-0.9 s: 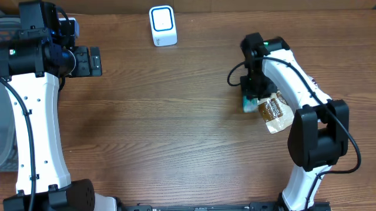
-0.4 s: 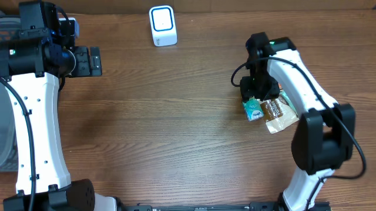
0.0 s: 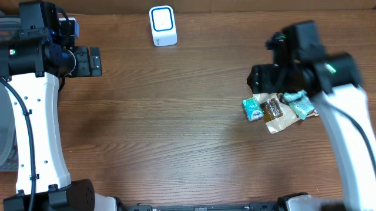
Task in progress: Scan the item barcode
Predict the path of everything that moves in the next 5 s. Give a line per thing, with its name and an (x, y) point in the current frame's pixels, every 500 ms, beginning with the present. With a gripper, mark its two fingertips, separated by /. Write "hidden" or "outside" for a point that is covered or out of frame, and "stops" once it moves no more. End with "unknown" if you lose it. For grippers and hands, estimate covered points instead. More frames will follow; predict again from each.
robot's left gripper: (61, 67)/(98, 64) (61, 67)/(98, 64) (61, 67)/(98, 64) (61, 67)/(97, 64) (61, 67)/(97, 64) (61, 67)/(97, 64) (61, 67)/(97, 64) (61, 67)/(97, 64) (61, 67)/(97, 64) (77, 63)/(114, 64) (75, 78)/(115, 80)
robot's right gripper: (249, 83)/(273, 80) (263, 97)/(300, 90) (265, 84)/(303, 77) (263, 82)/(299, 74) (259, 111)/(292, 102) (257, 118)/(288, 109) (253, 124)/(282, 116) stops

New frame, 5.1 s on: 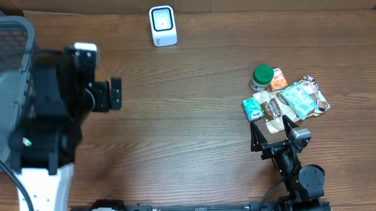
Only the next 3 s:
robot's left gripper: (77, 79)/(117, 82) (89, 102)/(125, 105) (97, 119)/(130, 123) (98, 124)/(131, 128) stops

